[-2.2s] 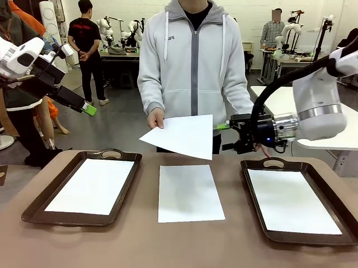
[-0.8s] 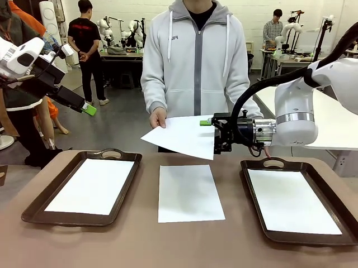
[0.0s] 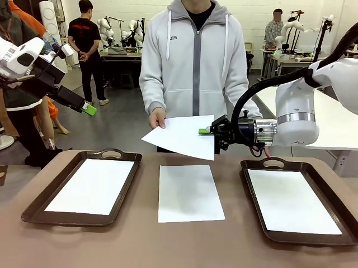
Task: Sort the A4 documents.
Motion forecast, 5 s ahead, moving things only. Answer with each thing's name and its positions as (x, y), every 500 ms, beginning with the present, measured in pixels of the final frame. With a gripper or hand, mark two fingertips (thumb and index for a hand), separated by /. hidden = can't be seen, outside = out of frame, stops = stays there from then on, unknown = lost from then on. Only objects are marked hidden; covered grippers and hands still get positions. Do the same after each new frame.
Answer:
white A4 sheet: (186, 136) (185, 138) (185, 140) (185, 142) (185, 143) (185, 143) (185, 143) (189, 145) (199, 147) (247, 155) (276, 171)
hand on the left: (163, 127)/(161, 131) (163, 128)/(160, 132) (163, 128)/(160, 132) (163, 128)/(160, 133) (163, 128)/(160, 133) (163, 128)/(160, 133) (163, 128)/(160, 134) (158, 137)/(156, 142) (147, 150)/(144, 153) (153, 152)/(149, 155) (151, 151)/(147, 155)
robot's right gripper: (200, 133)/(200, 133) (200, 133)/(200, 133) (201, 132)/(201, 131) (201, 132)/(201, 132) (201, 132)/(201, 132) (201, 132)/(201, 132) (201, 132)/(201, 132) (201, 132)/(201, 132) (207, 131)/(207, 131) (250, 132)/(250, 132) (276, 145)/(276, 144)

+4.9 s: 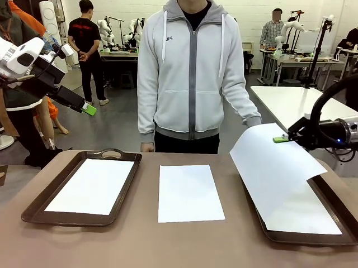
white A4 sheet: (274, 166) (284, 187) (291, 195) (295, 199) (294, 197) (293, 195) (293, 196) (293, 200) stops
hand on the right: (255, 147)/(268, 156) (253, 147)/(268, 156) (254, 148)/(269, 156) (255, 148)/(270, 157) (255, 148)/(270, 157) (255, 148)/(270, 157) (255, 148)/(270, 157) (256, 148)/(270, 157) (251, 145)/(261, 152) (238, 143)/(242, 147) (227, 148)/(230, 152)
robot's right gripper: (273, 141)/(273, 141) (286, 162)/(286, 162) (298, 174)/(298, 174) (302, 187)/(302, 187) (301, 183)/(301, 182) (298, 181)/(298, 181) (303, 184)/(297, 178) (321, 185)/(305, 174) (329, 186)/(310, 174) stops

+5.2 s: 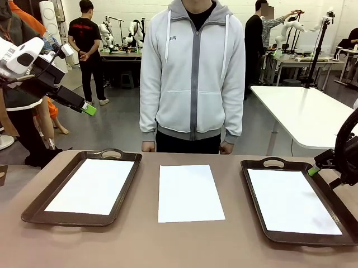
hand on the left: (152, 150)/(148, 154) (152, 150)/(148, 154) (152, 150)/(148, 154) (152, 150)/(148, 154) (151, 150)/(148, 154) (151, 150)/(148, 154) (151, 150)/(148, 154) (151, 150)/(148, 154) (156, 152)/(150, 157) (161, 154)/(152, 160) (166, 156)/(154, 164)
hand on the right: (222, 150)/(225, 154) (220, 150)/(223, 154) (220, 150)/(223, 154) (220, 150)/(223, 154) (220, 150)/(223, 154) (220, 150)/(223, 154) (220, 150)/(223, 154) (220, 150)/(223, 154) (215, 145)/(221, 154) (210, 141)/(218, 154) (204, 137)/(215, 154)
robot's right gripper: (329, 186)/(310, 174) (329, 186)/(310, 174) (329, 186)/(310, 174) (302, 167)/(285, 163) (272, 123)/(263, 127) (288, 111)/(285, 111) (287, 113)/(285, 111) (292, 115)/(288, 113) (301, 116)/(295, 112) stops

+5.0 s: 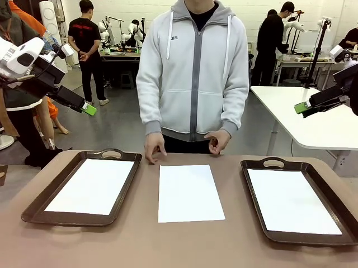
white A4 sheet: (189, 194) (189, 193) (191, 174) (198, 153) (197, 145) (195, 140) stops
hand on the left: (166, 156)/(154, 164) (167, 160)/(160, 165) (168, 151)/(165, 153) (172, 139)/(169, 141) (174, 135)/(170, 138) (175, 133)/(171, 136) (170, 132)/(171, 135) (148, 135)/(147, 139) (128, 136)/(113, 146) stops
hand on the right: (204, 137)/(215, 154) (206, 141)/(212, 159) (210, 137)/(214, 154) (211, 136)/(216, 141) (212, 134)/(216, 137) (213, 133)/(216, 136) (214, 132)/(216, 135) (215, 132)/(218, 134) (214, 131)/(217, 134) (211, 130)/(214, 133) (210, 129)/(213, 132)

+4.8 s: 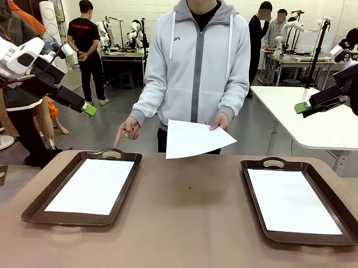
white A4 sheet: (196, 139) (196, 138) (195, 138) (194, 138) (191, 137) (189, 136) (189, 136) (189, 136) (190, 136) (190, 140) (191, 143)
robot's left gripper: (93, 112)/(84, 110) (94, 112)/(84, 110) (114, 128)/(102, 136) (138, 122)/(128, 137) (156, 123)/(147, 140) (167, 124)/(160, 142) (174, 120)/(168, 140) (176, 125)/(173, 137) (175, 130)/(175, 131) stops

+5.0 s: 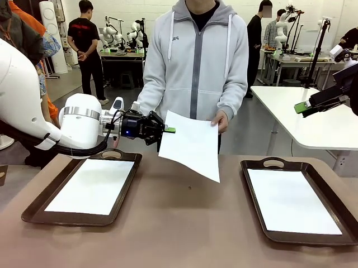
white A4 sheet: (191, 143) (191, 143) (191, 143) (168, 152) (145, 161) (124, 169) (110, 176) (97, 183) (92, 183) (92, 185) (91, 186)
hand on the right: (212, 124)/(215, 131) (213, 125)/(216, 132) (214, 125)/(217, 133) (215, 134)/(218, 140) (217, 143)/(219, 148) (218, 151)/(220, 154) stops
robot's left gripper: (175, 130)/(175, 131) (175, 130)/(175, 131) (175, 130)/(175, 131) (175, 132)/(175, 132) (155, 139)/(155, 139) (120, 148)/(120, 148) (97, 164)/(97, 164) (80, 173)/(80, 173) (80, 172)/(79, 172) (83, 172)/(77, 175) (81, 168)/(67, 175)

